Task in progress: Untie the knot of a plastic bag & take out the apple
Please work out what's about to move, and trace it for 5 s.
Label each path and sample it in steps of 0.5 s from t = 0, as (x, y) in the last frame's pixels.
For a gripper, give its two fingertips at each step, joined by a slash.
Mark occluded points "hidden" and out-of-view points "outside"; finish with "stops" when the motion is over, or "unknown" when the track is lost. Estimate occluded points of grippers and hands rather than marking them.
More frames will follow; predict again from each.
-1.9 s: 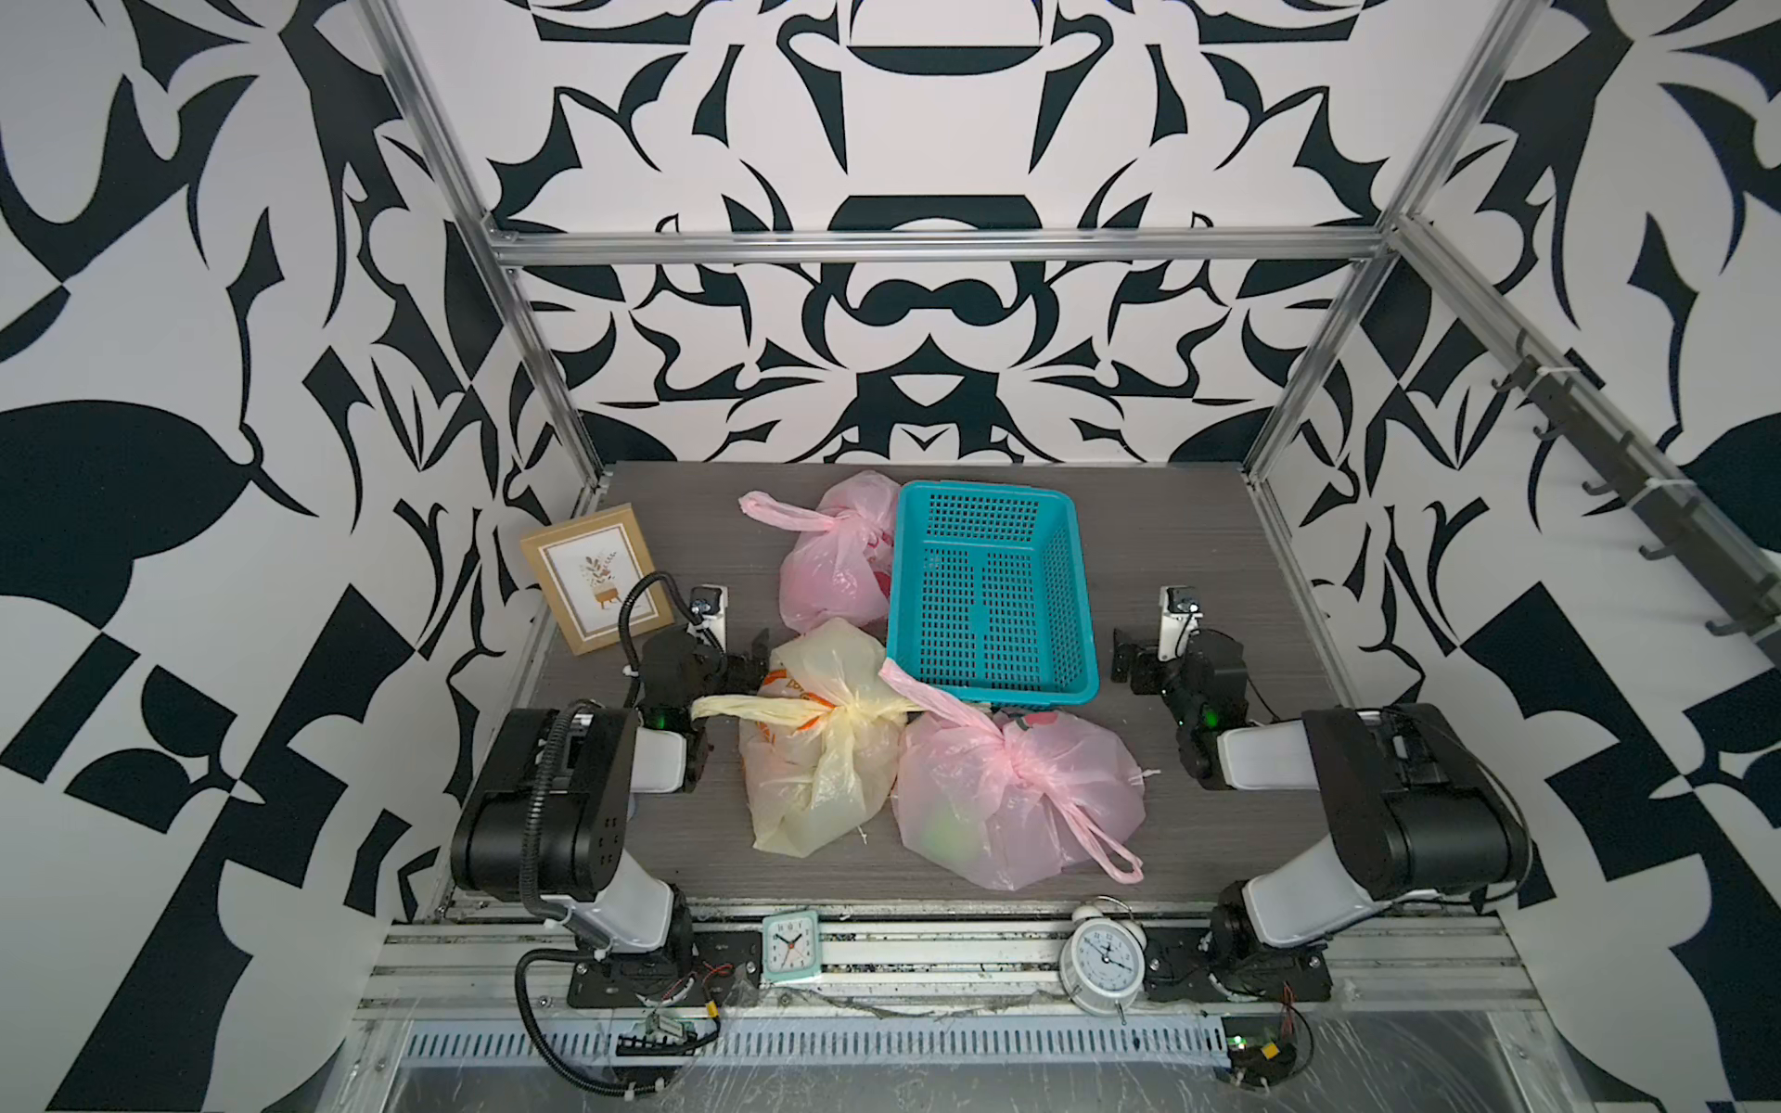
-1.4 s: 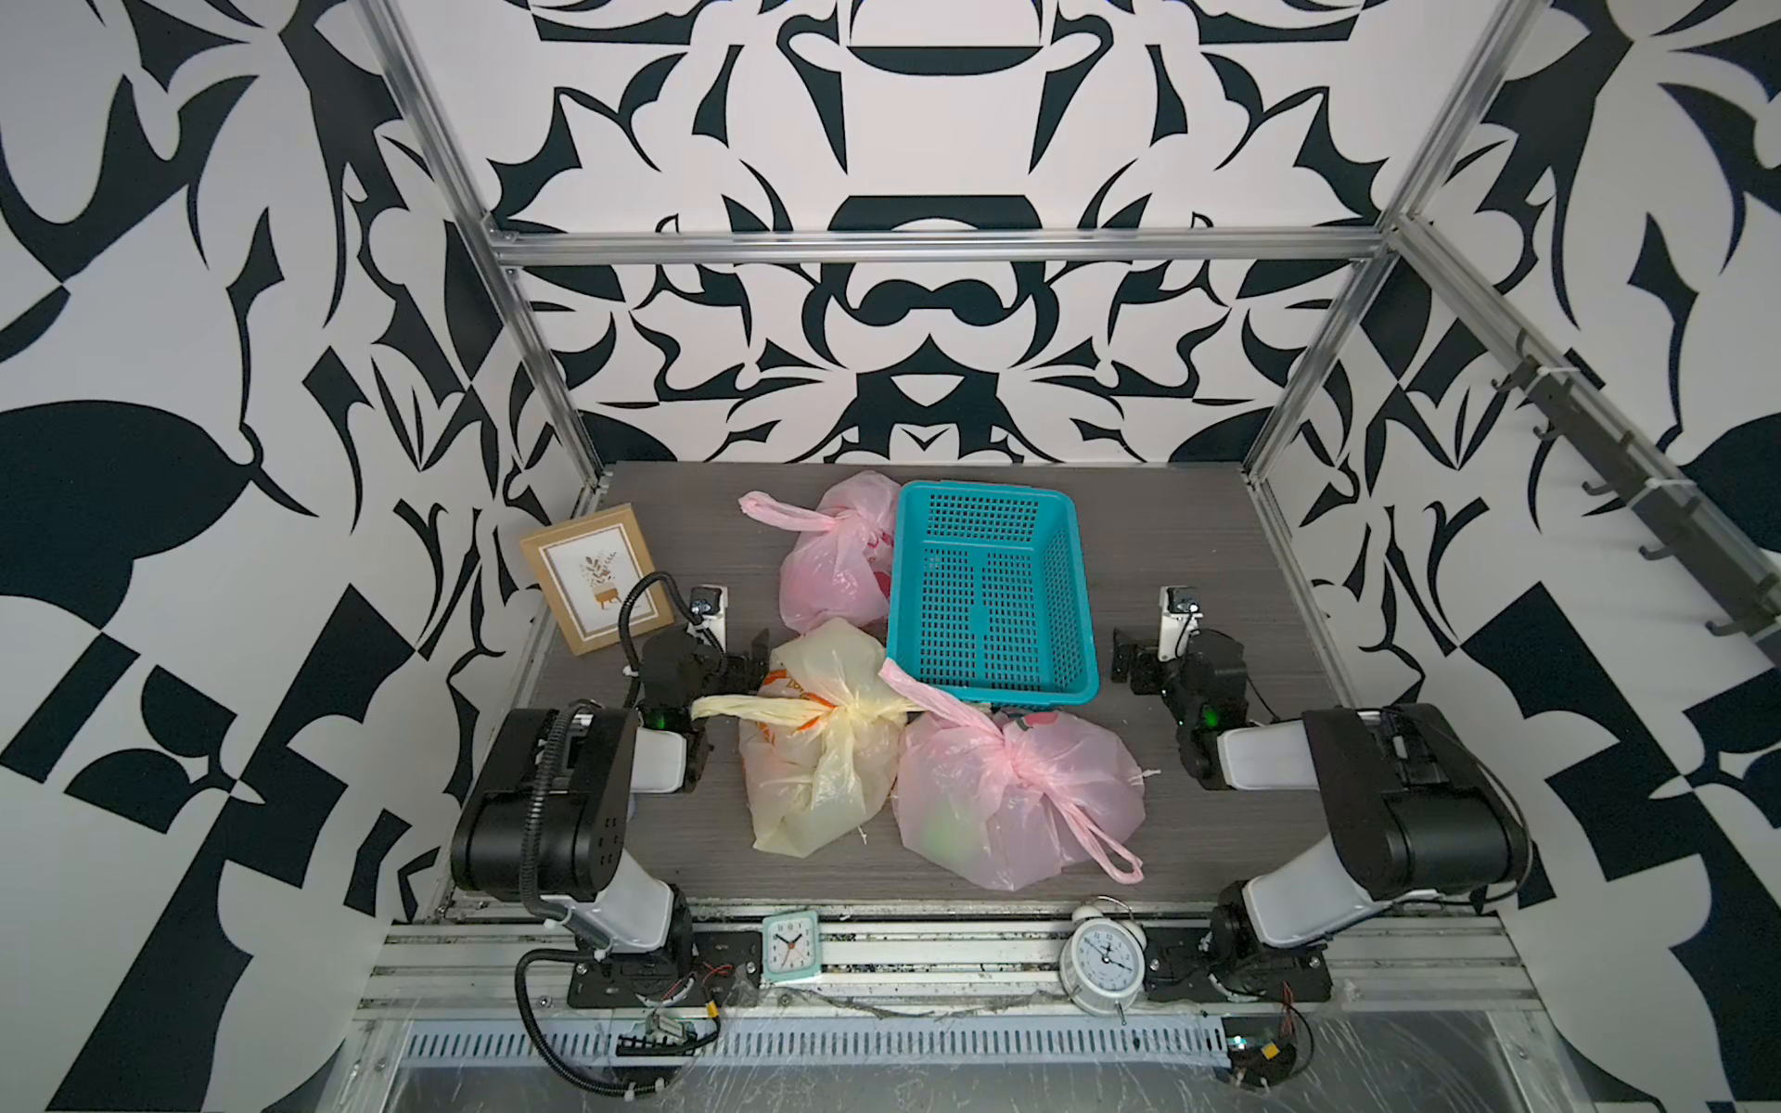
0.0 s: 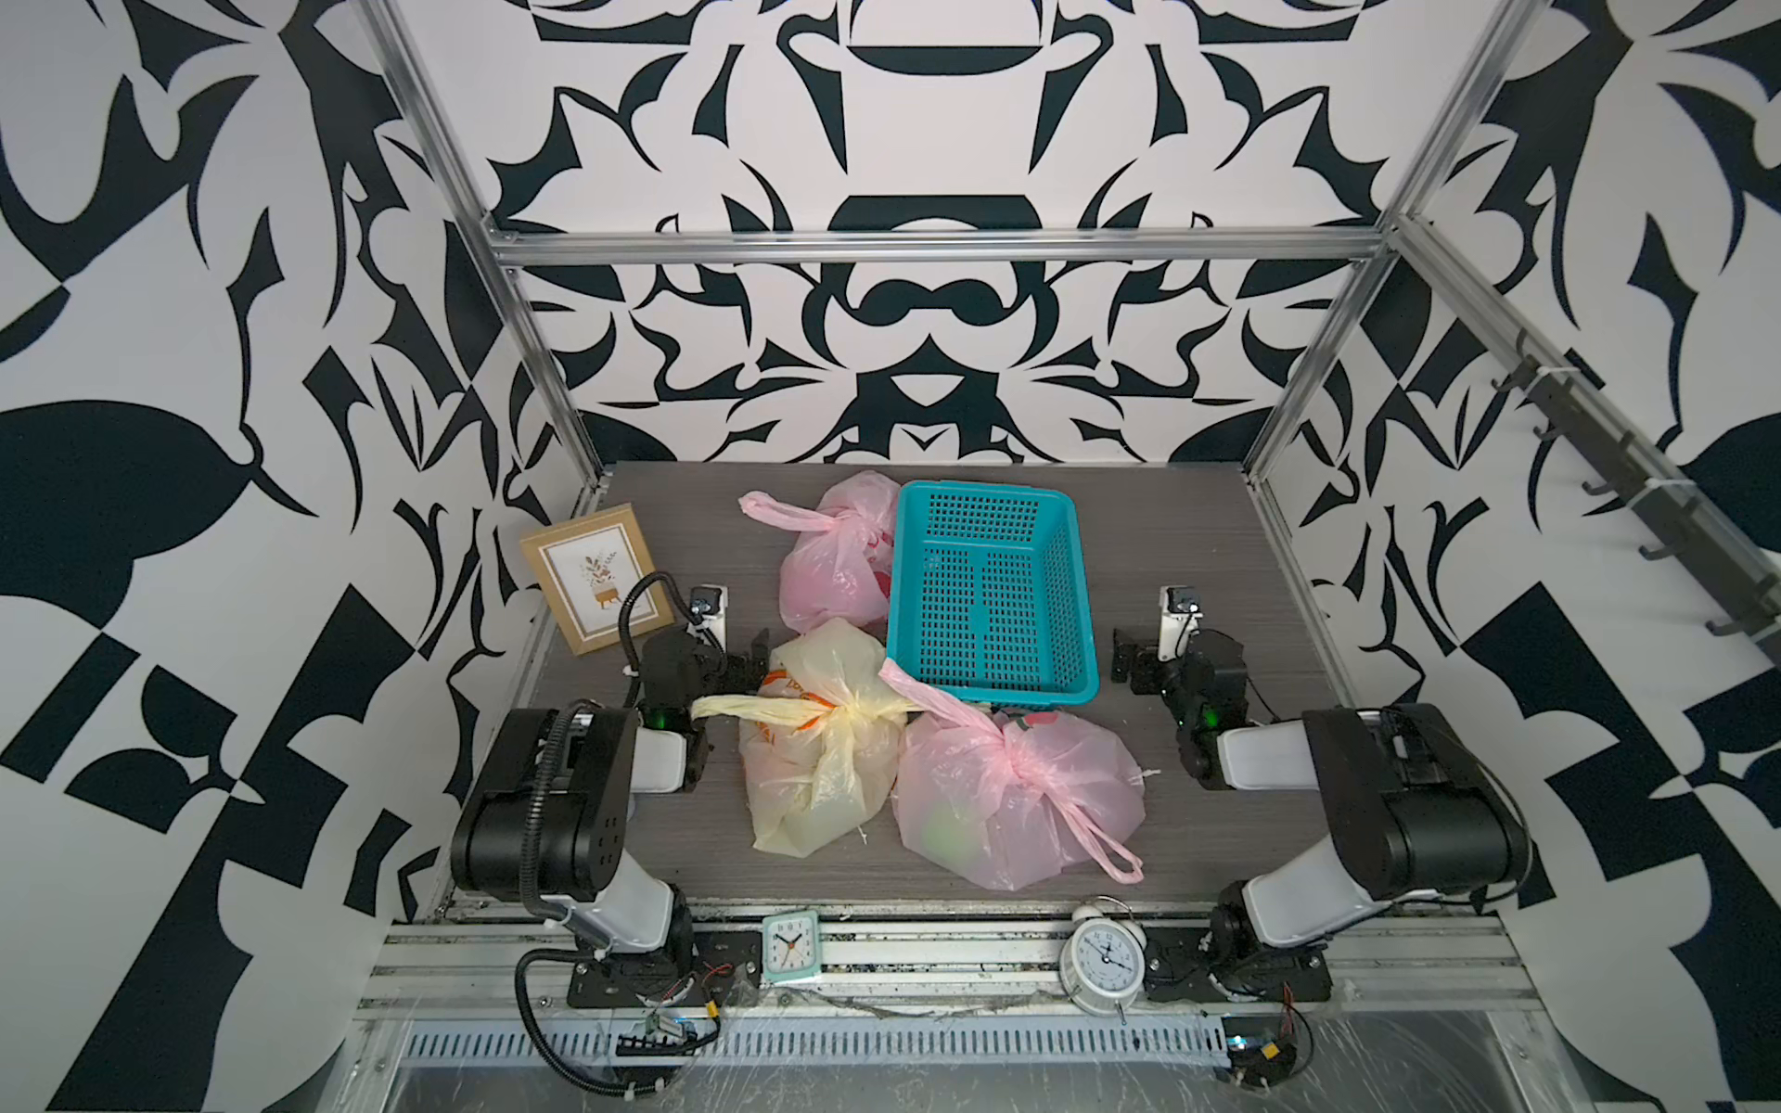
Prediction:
left gripper: (762, 637)/(740, 648) (762, 637)/(740, 648) (762, 637)/(740, 648) (762, 637)/(740, 648) (762, 637)/(740, 648) (762, 637)/(740, 648) (752, 614)/(730, 626) (736, 561)/(717, 575) (852, 663)/(835, 663) (974, 775)/(960, 759) (996, 763)/(985, 752)
right gripper: (1116, 632)/(1135, 643) (1116, 632)/(1135, 643) (1116, 632)/(1135, 643) (1116, 632)/(1135, 643) (1116, 632)/(1135, 643) (1117, 632)/(1137, 643) (1128, 621)/(1147, 632) (1140, 593)/(1161, 604) (1089, 664)/(1109, 664) (1036, 741)/(1053, 728) (1029, 754)/(1041, 742)

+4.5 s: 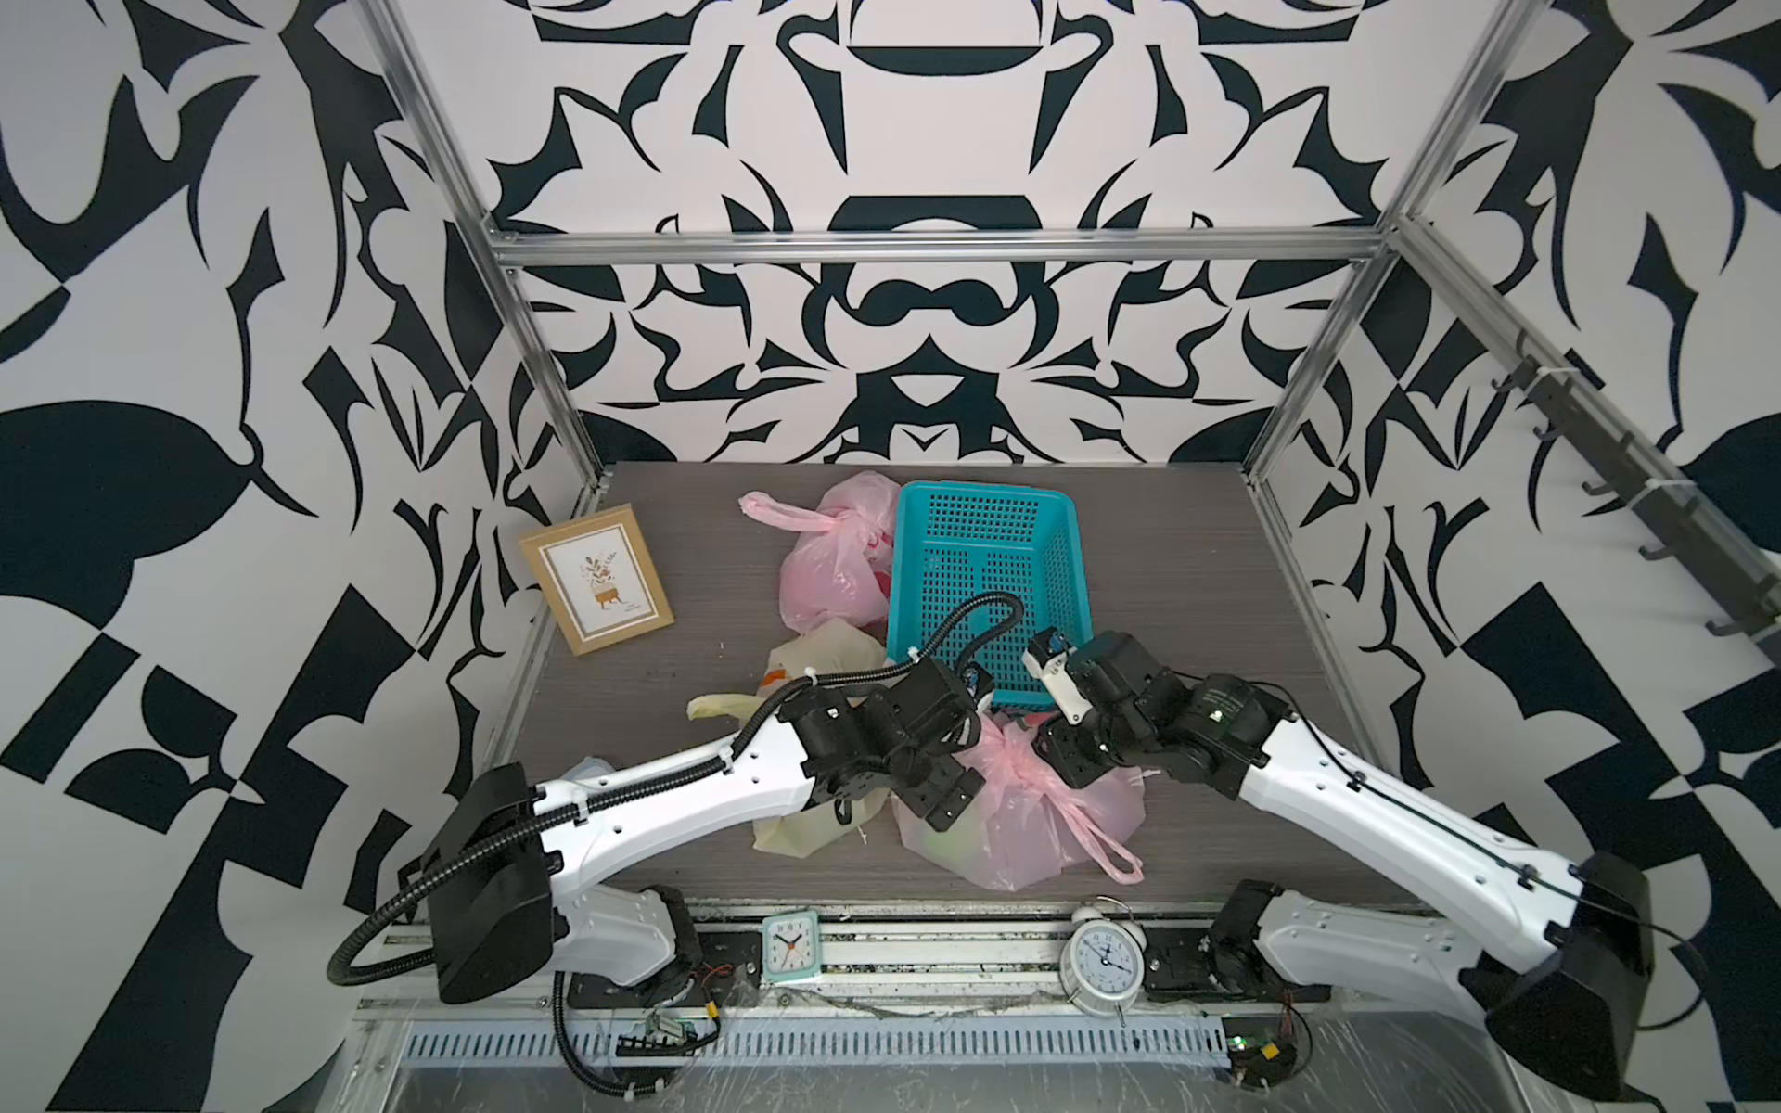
large pink plastic bag: (1016, 796) (1016, 796) (1016, 796) (997, 782) (967, 758) (964, 752) (959, 753) (961, 759) (968, 766) stops
yellow plastic bag: (818, 737) (818, 737) (818, 737) (807, 736) (788, 733) (783, 731) (778, 727) (776, 723) stops
left gripper: (982, 782)/(968, 765) (997, 762)/(987, 751) (992, 745)/(985, 738) (939, 711)/(933, 705) (864, 679)/(859, 674) (839, 698)/(839, 687) (842, 712)/(856, 685) (868, 726)/(882, 694) (908, 739)/(915, 711) (946, 751)/(946, 726) (919, 745)/(919, 733)
right gripper: (1032, 746)/(1049, 732) (1029, 755)/(1040, 743) (1026, 756)/(1033, 746) (1027, 741)/(1033, 733) (1051, 728)/(1057, 720) (1070, 714)/(1079, 704) (1047, 671)/(1062, 656) (1025, 668)/(1039, 646) (1003, 691)/(1013, 662) (982, 713)/(987, 676) (980, 700)/(983, 683)

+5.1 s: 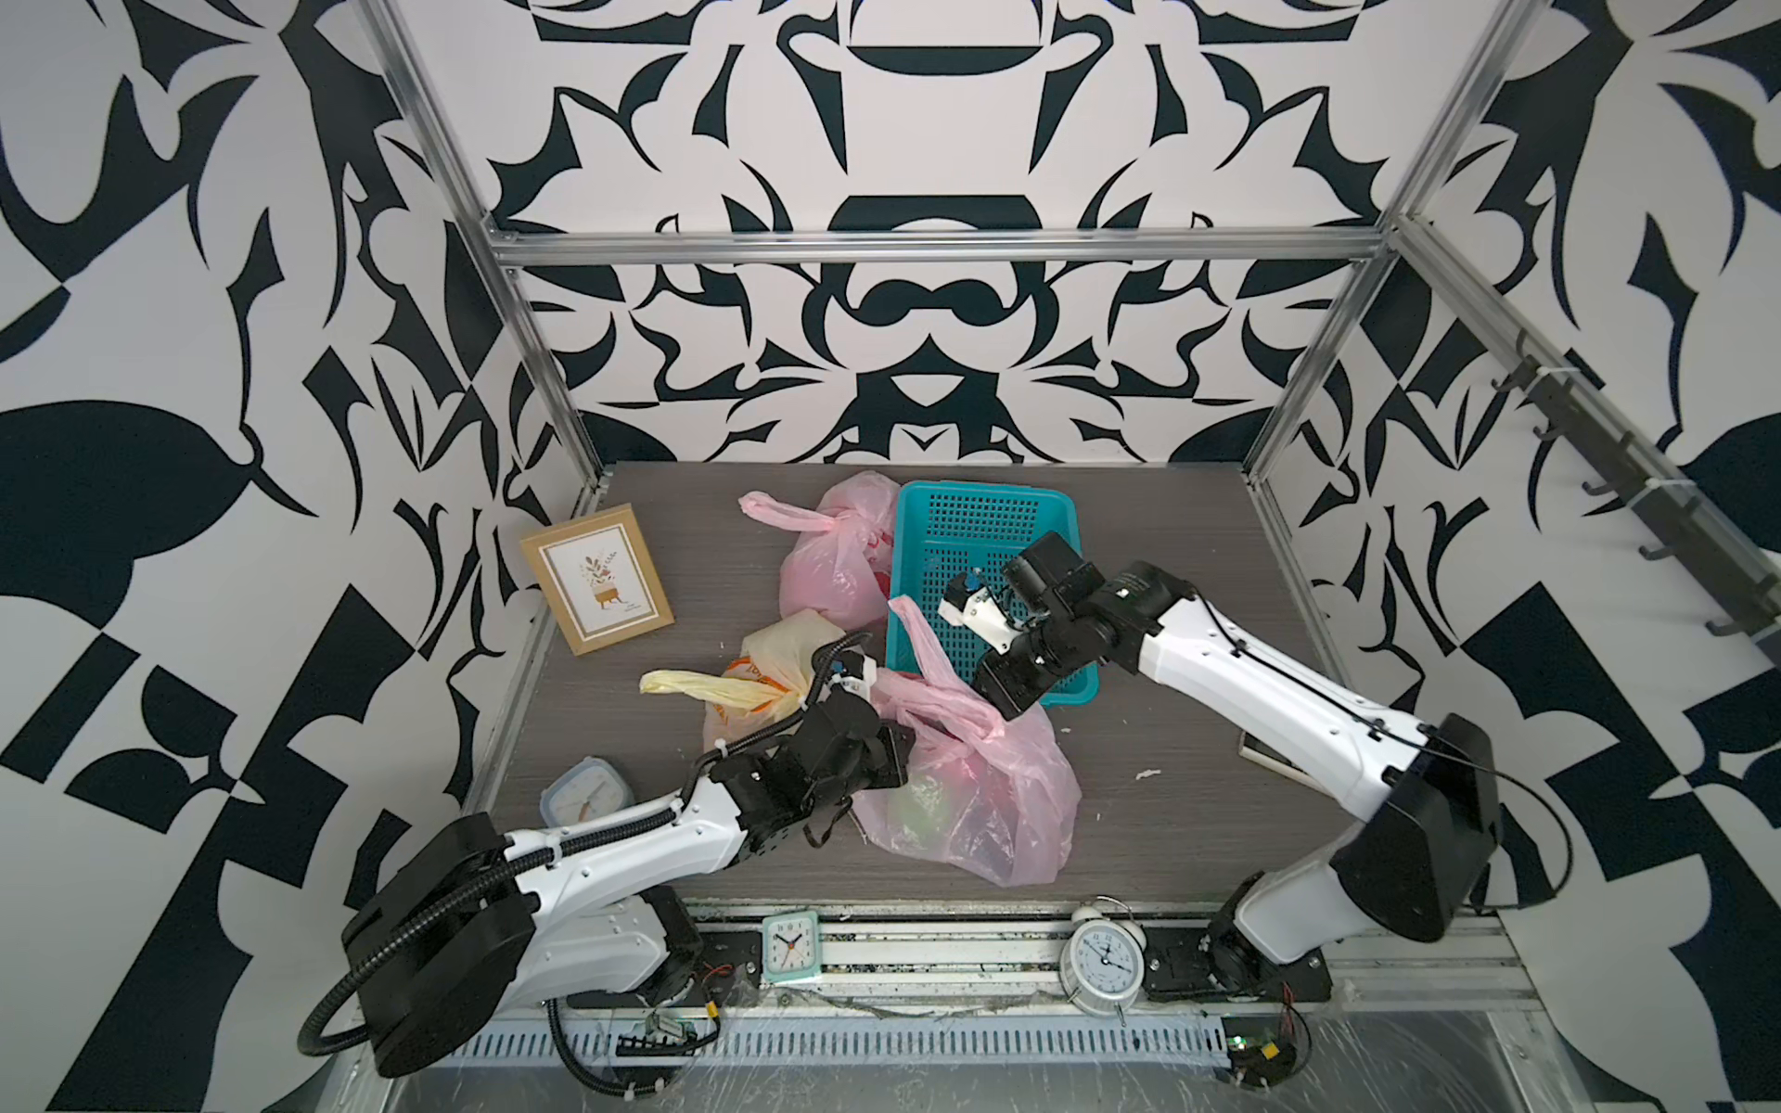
large pink plastic bag: (968, 771) (946, 767) (931, 766) (931, 768) (934, 767) (933, 772) (936, 780) (941, 783) (946, 785) stops
left gripper: (913, 743)/(913, 735) (862, 710)/(862, 702) (835, 696)/(844, 678) (845, 704)/(868, 676) (865, 686)/(884, 666) (893, 649)/(901, 639) (902, 634)/(907, 626) (905, 659)/(909, 646) (910, 705)/(912, 685) (916, 751)/(916, 723) (916, 748)/(916, 740)
right gripper: (980, 696)/(982, 684) (1009, 710)/(1014, 700) (1010, 707)/(1024, 697) (972, 681)/(997, 669) (953, 655)/(977, 643) (926, 735)/(948, 718) (909, 859)/(924, 836) (932, 862)/(942, 836) (970, 797)/(978, 769) (1007, 732)/(1013, 701) (968, 740)/(977, 726)

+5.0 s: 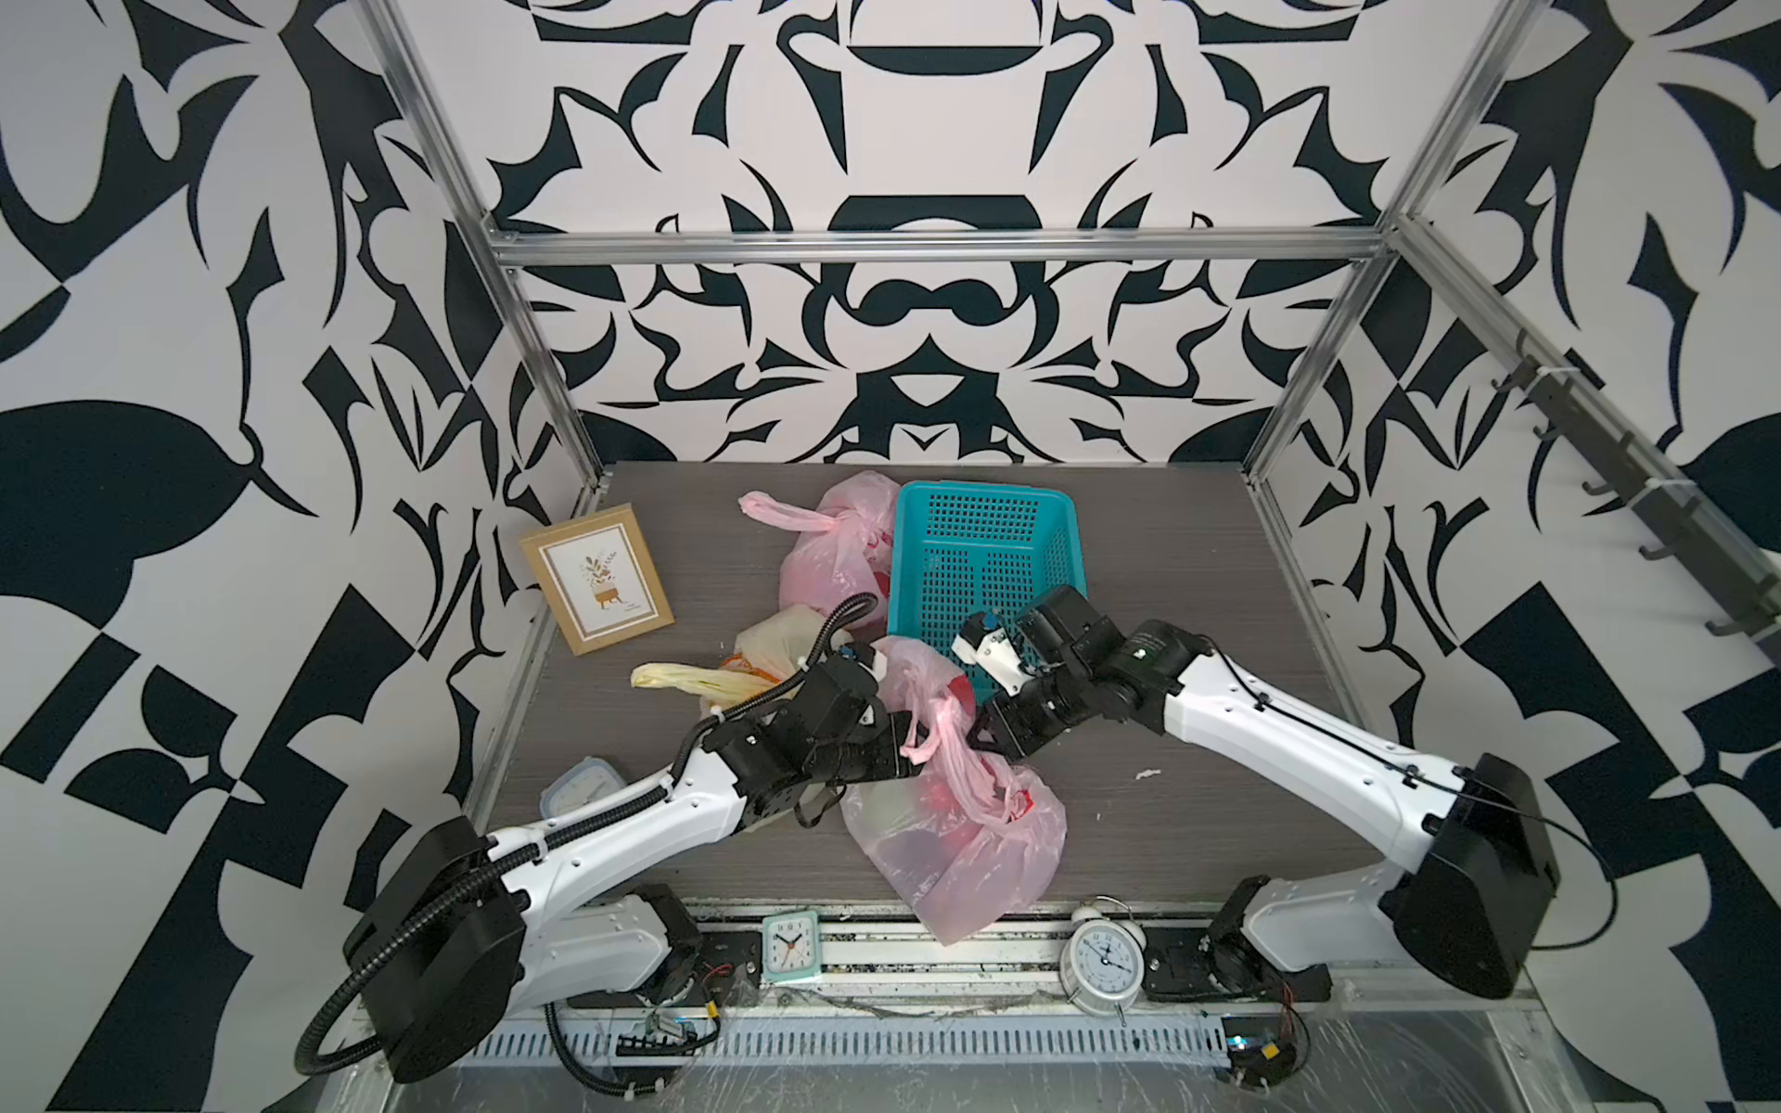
large pink plastic bag: (952, 793) (913, 746) (888, 729) (874, 716) (895, 715) (897, 721) (890, 735) (885, 750) (879, 765) stops
yellow plastic bag: (771, 718) (765, 712) (755, 692) (745, 676) stops
left gripper: (916, 748)/(916, 740) (827, 673)/(824, 665) (816, 672)/(816, 663) (804, 679)/(807, 671) (787, 701)/(790, 692) (783, 702)/(799, 681) (812, 687)/(831, 662) (857, 664)/(866, 647) (902, 640)/(902, 632) (880, 638)/(886, 625) (869, 645)/(880, 627)
right gripper: (968, 740)/(977, 726) (949, 704)/(957, 696) (946, 670)/(953, 662) (959, 639)/(965, 631) (1017, 622)/(1023, 613) (1019, 618)/(1034, 608) (986, 651)/(1005, 640) (951, 701)/(965, 690) (916, 751)/(924, 740) (950, 729)/(958, 715) (1010, 669)/(1018, 652)

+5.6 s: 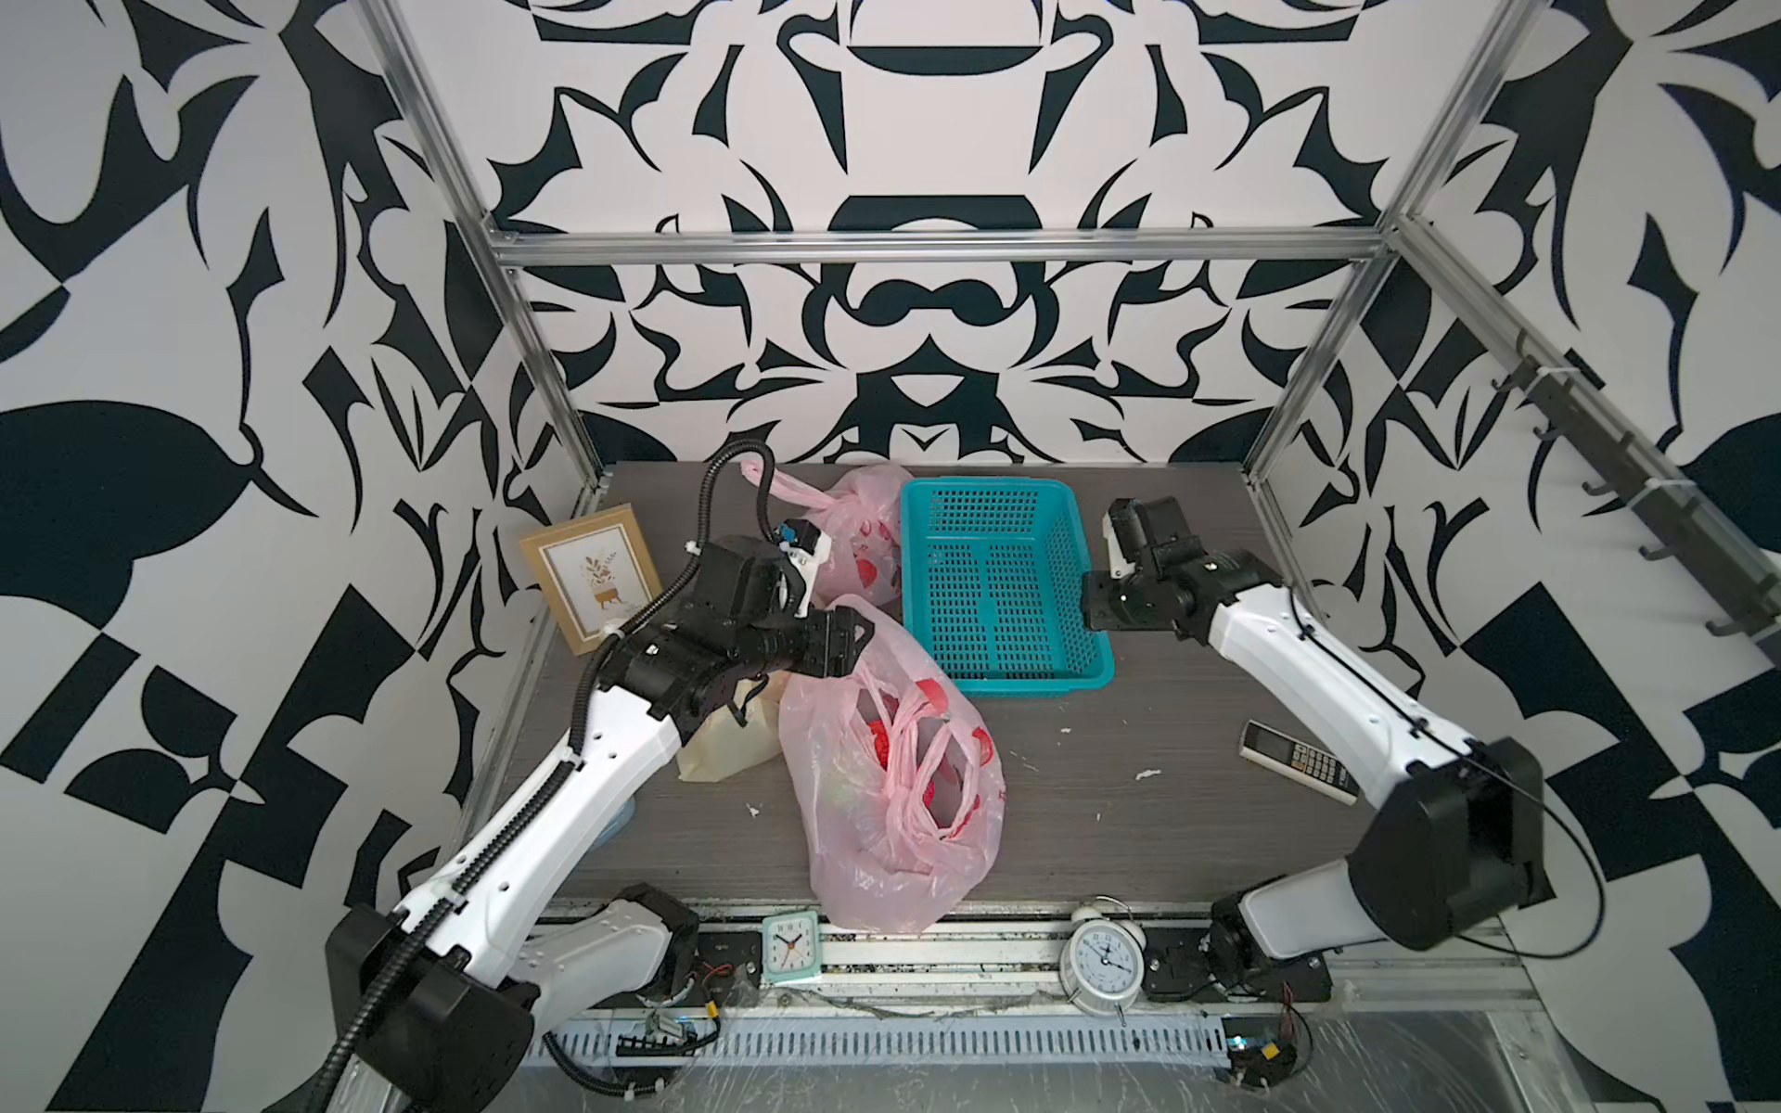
large pink plastic bag: (890, 774) (890, 774) (896, 774) (902, 774) (933, 742) (943, 725) stops
small pink plastic bag: (838, 534) (838, 534) (871, 531) (982, 529) stops
teal plastic basket: (1002, 584) (1002, 584) (1032, 576) (1124, 570) (1133, 577) stops
red apple: (888, 743) (888, 743) (888, 743) (890, 743) (936, 716) (960, 702) (966, 698) hidden hidden (968, 735) hidden
left gripper: (857, 654)/(874, 629) (843, 716)/(853, 689) (849, 748)/(854, 726) (860, 743)/(863, 729) (895, 678)/(902, 664) (926, 646)/(936, 632) (913, 657)/(932, 636) (891, 682)/(916, 662) (883, 698)/(910, 679) (904, 732)/(932, 713) (968, 756)/(991, 732)
right gripper: (1082, 598)/(1091, 576) (1085, 612)/(1093, 592) (1108, 604)/(1113, 593) (1191, 604)/(1197, 593) (1176, 583)/(1190, 563) (1069, 642)/(1089, 623) (995, 721)/(1017, 705) (973, 743)/(991, 729) (946, 728)/(958, 716) (1023, 641)/(1030, 632) (1048, 643)/(1054, 634)

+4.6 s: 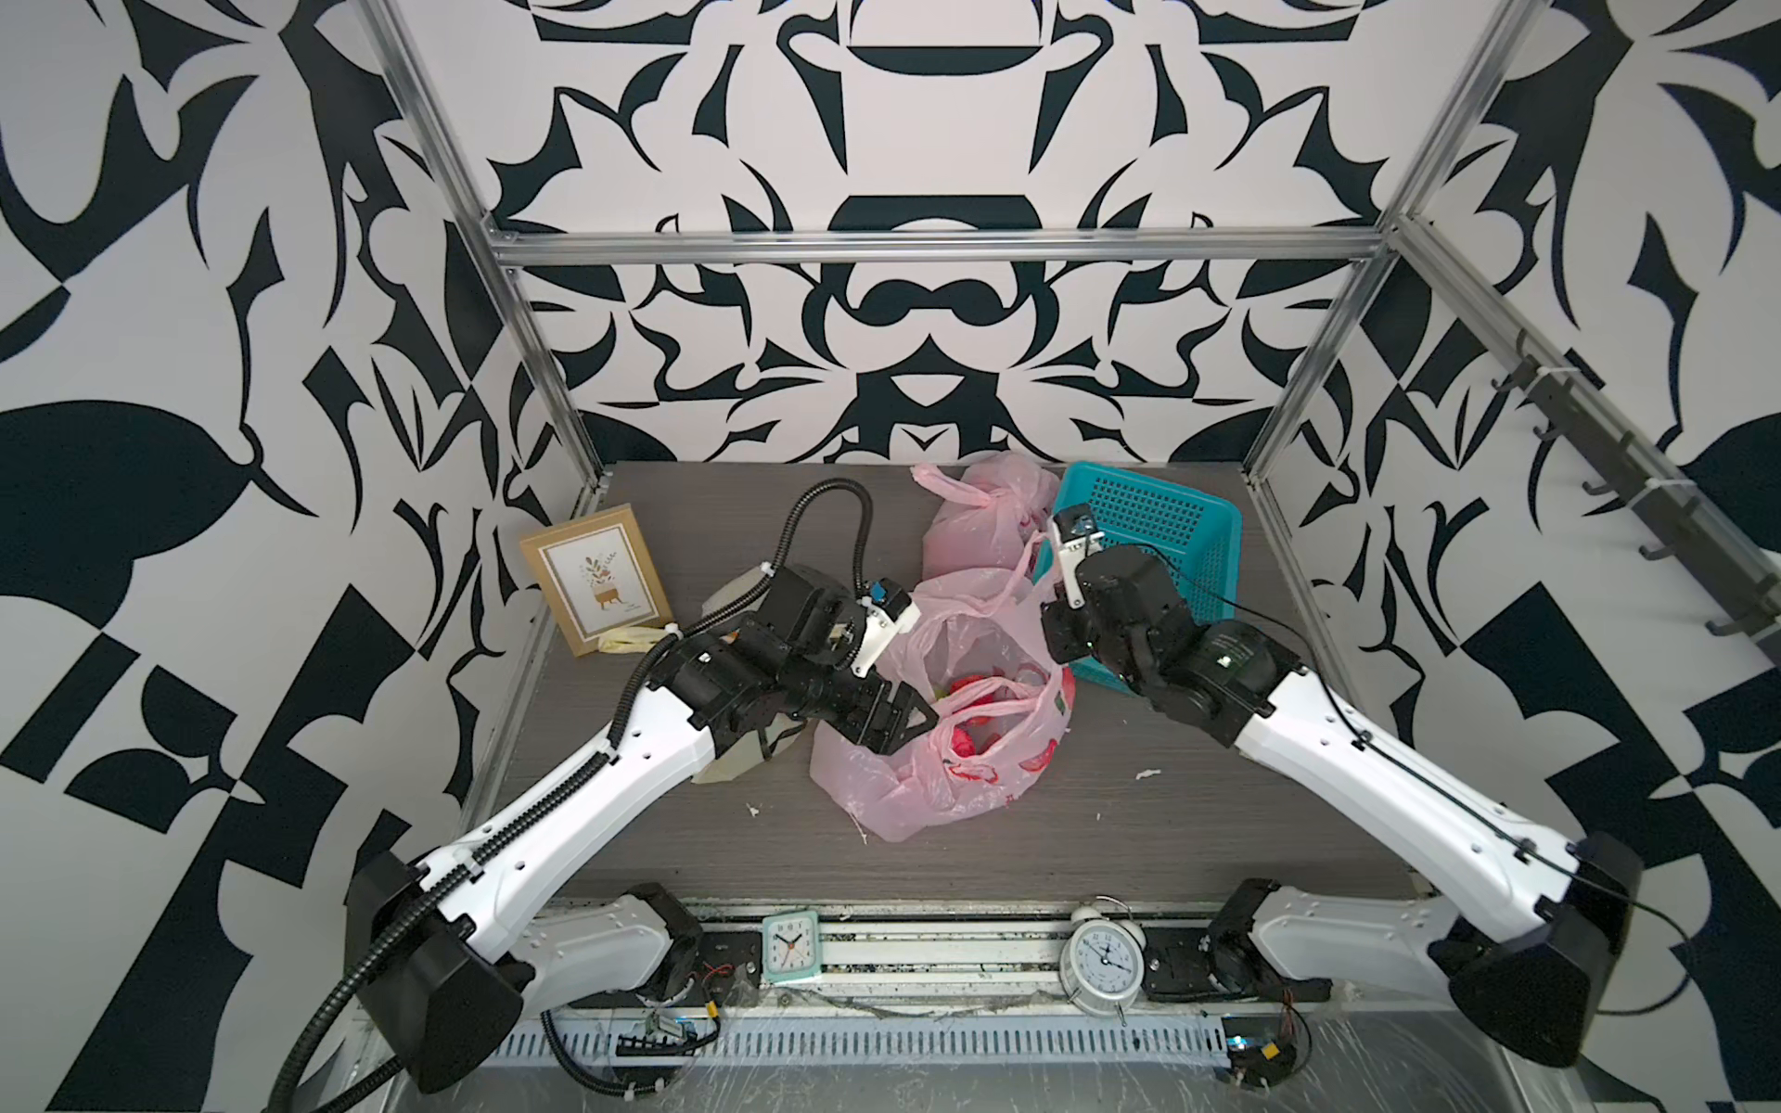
large pink plastic bag: (943, 712) (949, 723) (949, 723) (925, 710) (902, 696) (916, 729) (902, 737) stops
red apple: (968, 735) hidden hidden hidden hidden (913, 743) (913, 748) (911, 750) (909, 751) (907, 751) hidden
left gripper: (910, 740)/(938, 721) (982, 760)/(1005, 735) (993, 740)/(1013, 718) (890, 722)/(899, 705) (788, 704)/(785, 693) (810, 718)/(807, 707) (827, 723)/(827, 710) (829, 718)/(837, 692) (831, 713)/(848, 675) (853, 721)/(878, 677) (906, 748)/(936, 708)
right gripper: (1043, 620)/(1049, 612) (1049, 648)/(1055, 640) (1046, 648)/(1052, 640) (1076, 640)/(1085, 622) (1105, 632)/(1119, 604) (1082, 609)/(1105, 604) (902, 707)/(933, 693) (909, 714)/(936, 700) (917, 722)/(941, 708) (924, 721)/(946, 709) (931, 707)/(951, 701)

